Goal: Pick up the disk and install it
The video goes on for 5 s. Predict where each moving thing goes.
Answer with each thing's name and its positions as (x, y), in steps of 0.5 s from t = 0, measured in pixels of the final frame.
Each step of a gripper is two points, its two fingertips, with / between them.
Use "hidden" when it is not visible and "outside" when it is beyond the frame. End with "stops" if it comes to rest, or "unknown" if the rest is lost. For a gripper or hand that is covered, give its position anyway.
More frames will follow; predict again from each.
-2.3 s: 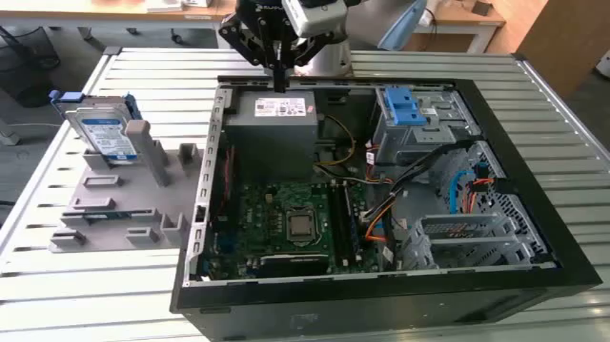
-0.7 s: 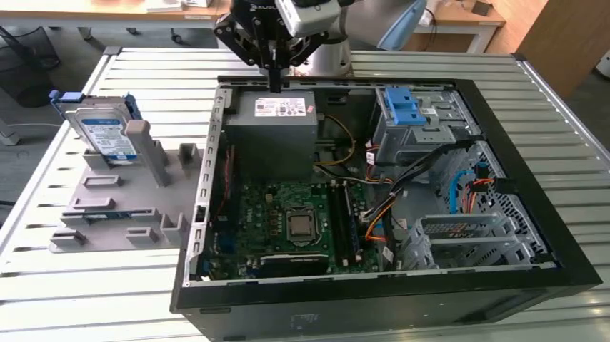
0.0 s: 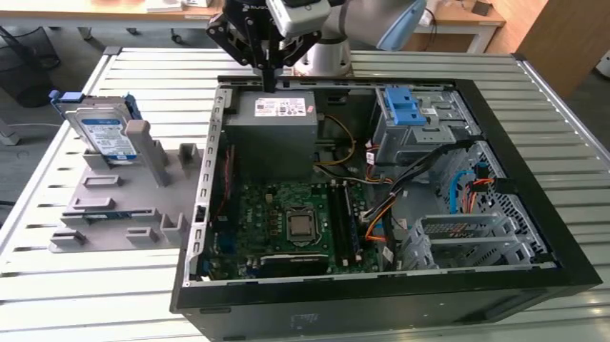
gripper: (272, 89)/(271, 89) (268, 89)/(267, 89) (262, 89)/(262, 89) (257, 89)/(257, 89) (252, 89)/(252, 89) (247, 89)/(247, 89) (243, 89)/(243, 89) (239, 89)/(238, 89) (234, 89)/(234, 89) (229, 89)/(229, 89) (225, 89)/(225, 89)

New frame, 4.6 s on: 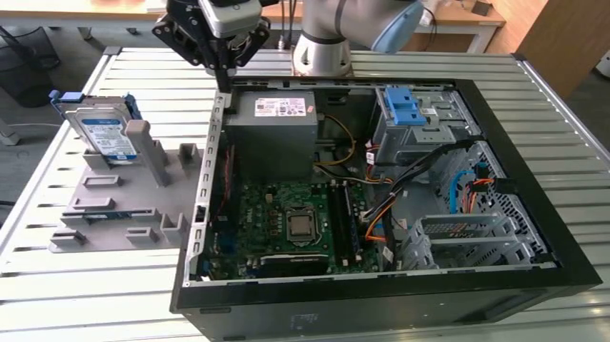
gripper: (228, 89)/(228, 89) (224, 89)/(224, 89) (219, 89)/(218, 89) (214, 89)/(213, 89) (209, 89)/(208, 89) (202, 89)/(202, 89) (196, 89)/(196, 89) (191, 89)/(190, 89) (185, 89)/(184, 89) (179, 89)/(178, 89) (173, 89)/(173, 89)

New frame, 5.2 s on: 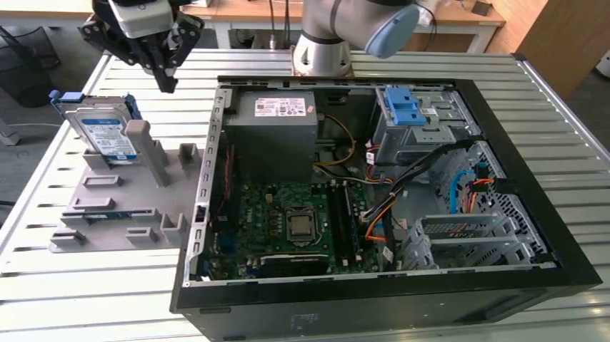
gripper: (171, 89)/(170, 89) (164, 87)/(164, 87) (155, 87)/(155, 87) (148, 89)/(147, 89) (141, 92)/(141, 92) (138, 94)/(137, 94) (135, 92)/(135, 92) (125, 88)/(125, 88) (111, 88)/(111, 88) (98, 87)/(98, 87) (84, 87)/(84, 87)

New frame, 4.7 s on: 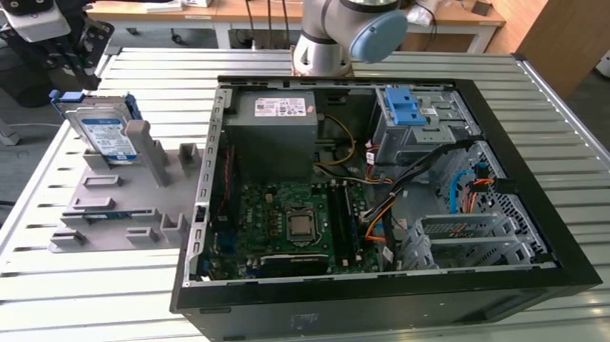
gripper: (93, 87)/(92, 87) (78, 86)/(78, 86) (73, 86)/(72, 86) stops

